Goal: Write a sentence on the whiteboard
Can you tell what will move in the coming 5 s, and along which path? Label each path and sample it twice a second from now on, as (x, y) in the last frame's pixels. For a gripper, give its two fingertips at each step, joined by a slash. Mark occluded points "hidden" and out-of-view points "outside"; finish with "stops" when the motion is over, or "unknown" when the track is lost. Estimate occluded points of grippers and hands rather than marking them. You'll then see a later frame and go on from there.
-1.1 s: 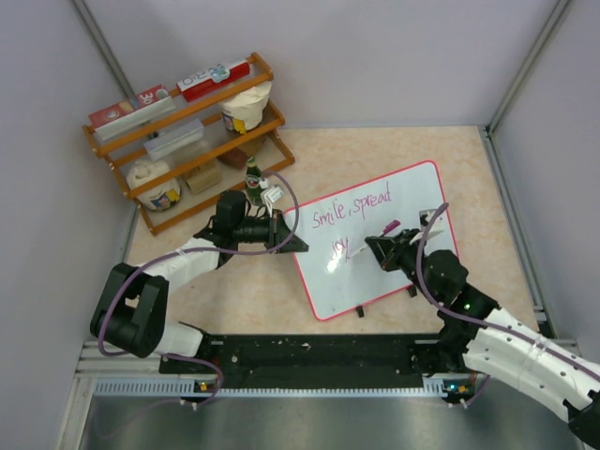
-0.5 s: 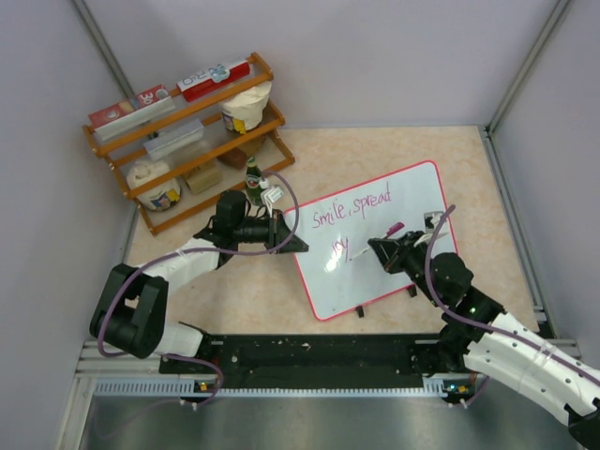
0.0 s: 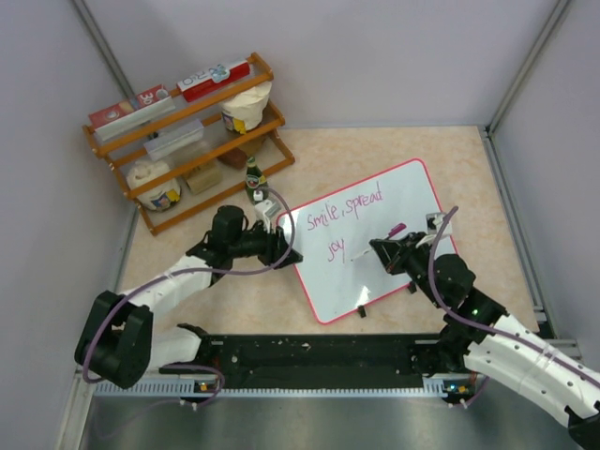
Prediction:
white marker with magenta cap: (378, 242) (379, 244) (371, 245) (338, 246) (297, 255) (268, 276) (245, 290) (237, 294) stops
robot's left gripper: (292, 250)/(301, 257) (273, 240)/(292, 251) (261, 231)/(285, 244) (254, 220)/(278, 234) (238, 203)/(264, 223) (237, 209)/(263, 227) (236, 210)/(262, 228) (237, 211)/(263, 230) (237, 213)/(263, 232) (238, 218)/(265, 233) (240, 229)/(268, 233)
robot's right gripper: (374, 240)/(374, 240) (375, 241)/(375, 241) (369, 243)/(369, 243) (335, 245)/(335, 245) (278, 257)/(278, 257) (256, 284)/(256, 283) (249, 282)/(258, 278) (239, 281)/(257, 273) (238, 276)/(251, 265) (295, 231)/(315, 220) (376, 213)/(406, 213)

